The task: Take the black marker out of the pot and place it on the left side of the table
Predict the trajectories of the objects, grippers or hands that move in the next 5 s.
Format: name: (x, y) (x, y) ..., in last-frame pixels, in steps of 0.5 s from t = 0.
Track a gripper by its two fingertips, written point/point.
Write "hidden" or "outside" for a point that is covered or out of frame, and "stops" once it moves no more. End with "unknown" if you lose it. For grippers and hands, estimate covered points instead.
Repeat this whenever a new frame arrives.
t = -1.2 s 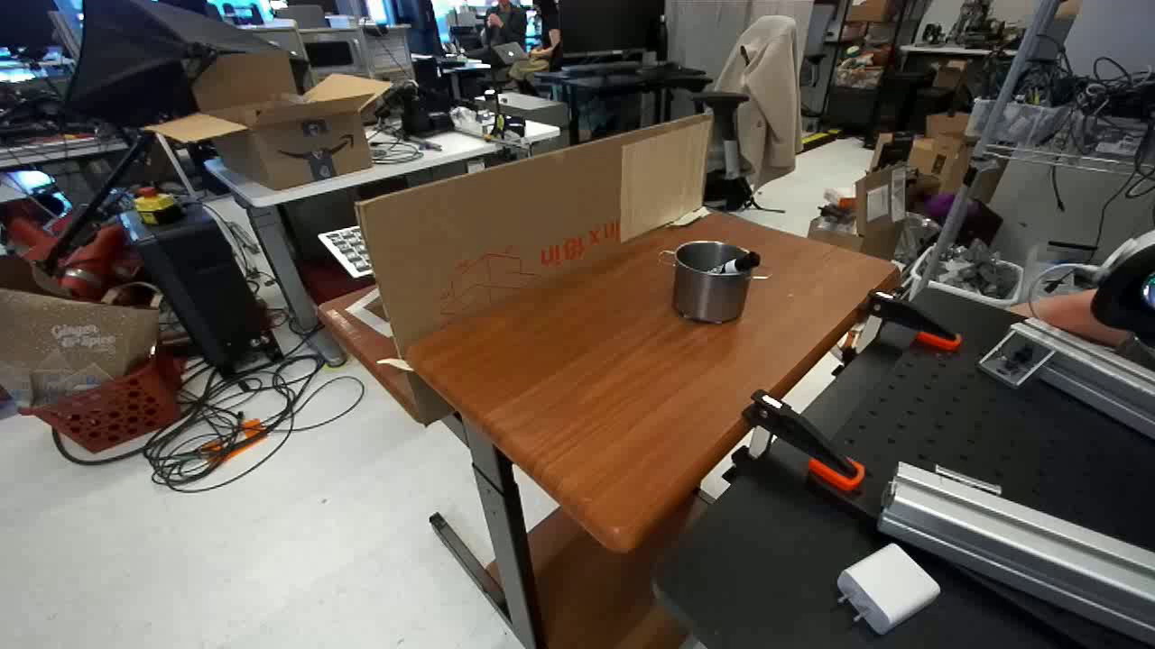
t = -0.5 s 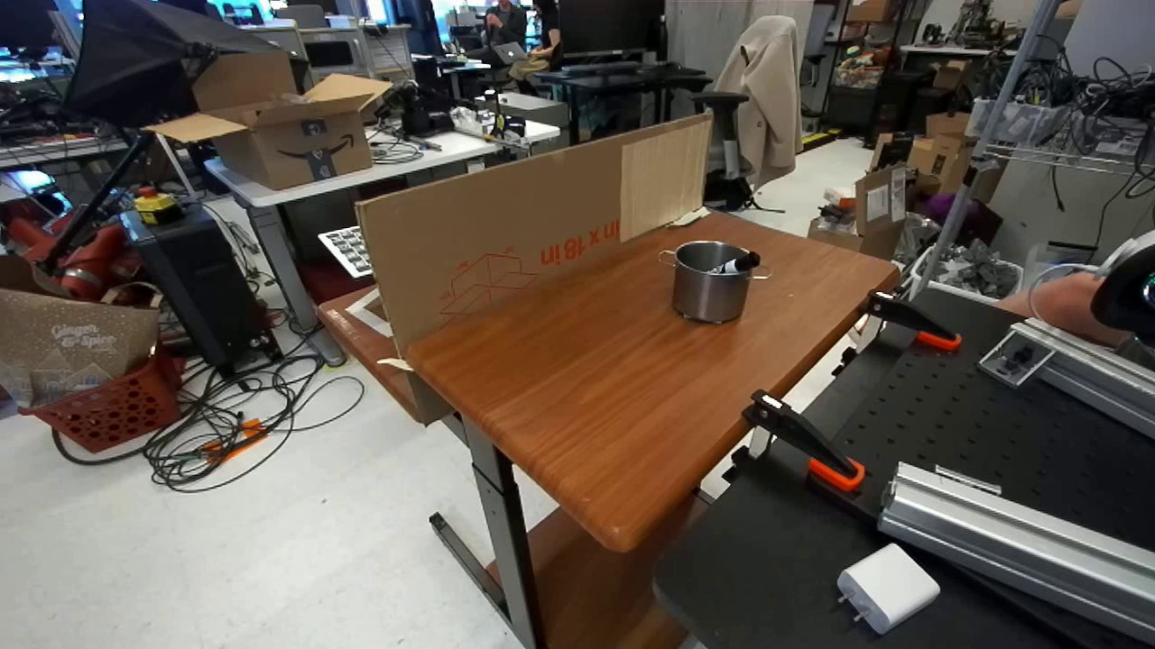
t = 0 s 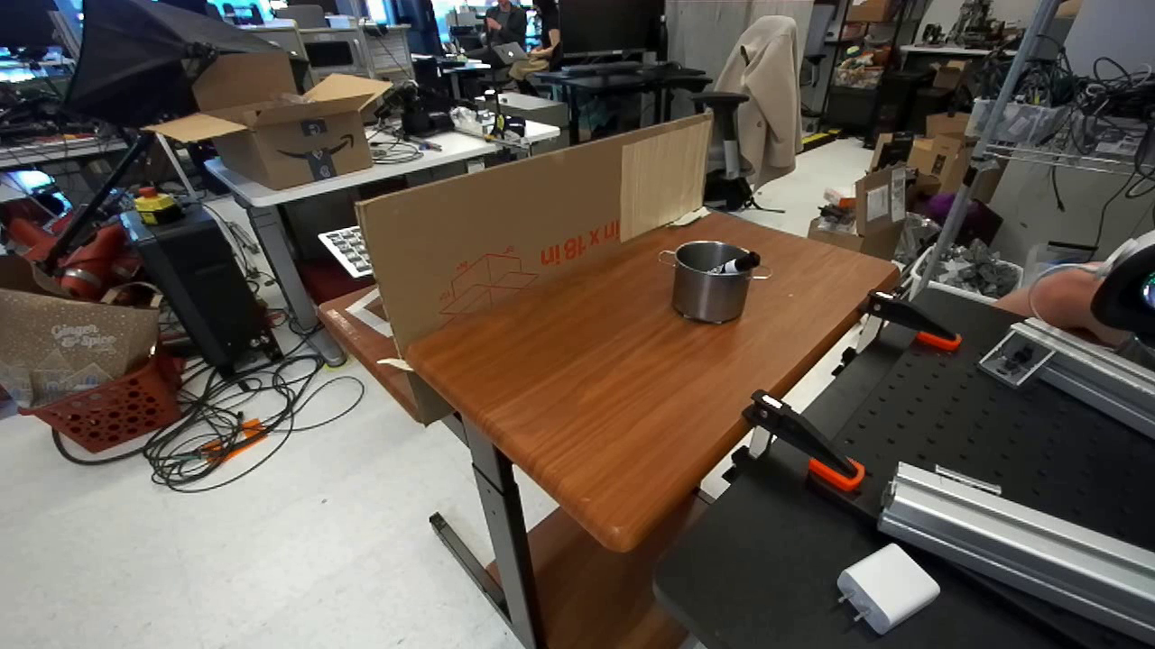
gripper: outside outside outside (808, 54)/(738, 58) (804, 115)/(745, 137) (802, 159)/(749, 188) (785, 203)/(736, 234) (793, 228)/(746, 261) (788, 245)/(743, 278) (766, 260)/(746, 275) (761, 266)/(751, 273)

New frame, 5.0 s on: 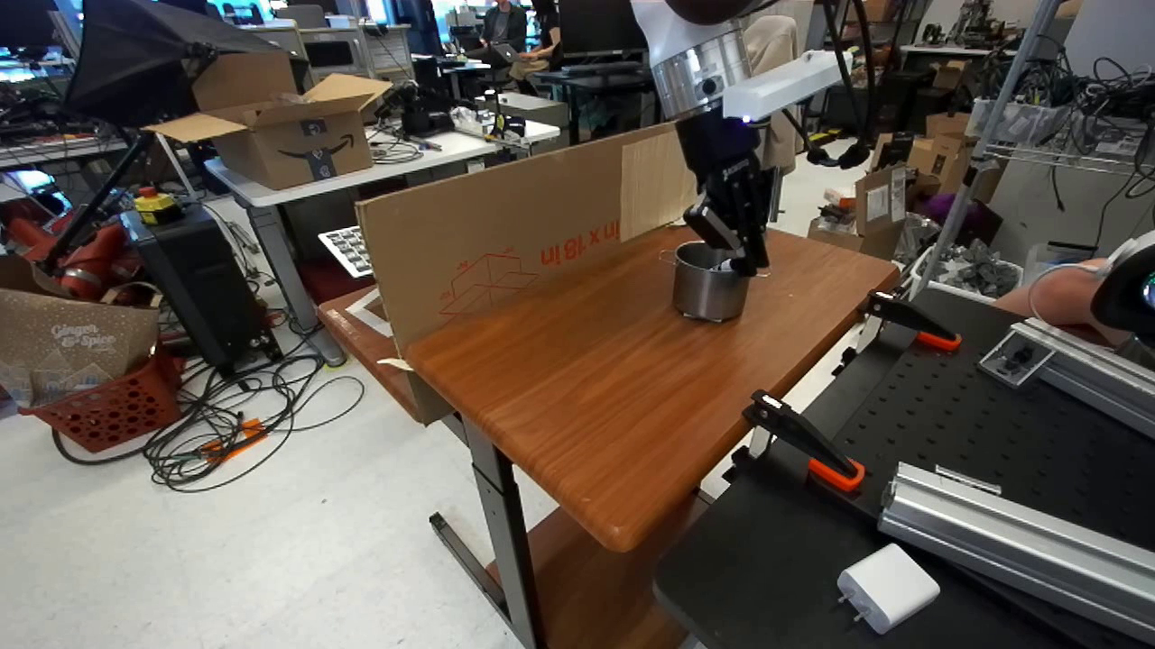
black-capped white marker: (722, 272) (718, 265) (713, 259) (701, 241) (686, 221) (667, 213) (629, 250) (591, 287) (562, 319) (558, 335) (559, 339)
gripper: (761, 266)/(751, 273) (760, 265)/(750, 272) (752, 248)/(742, 255) (745, 223)/(735, 230) (739, 184)/(729, 191) (716, 185)/(706, 193) (671, 222)/(661, 231) (618, 270)/(608, 280) (601, 324)/(591, 333) (609, 352)/(599, 361) (608, 356)/(598, 366)

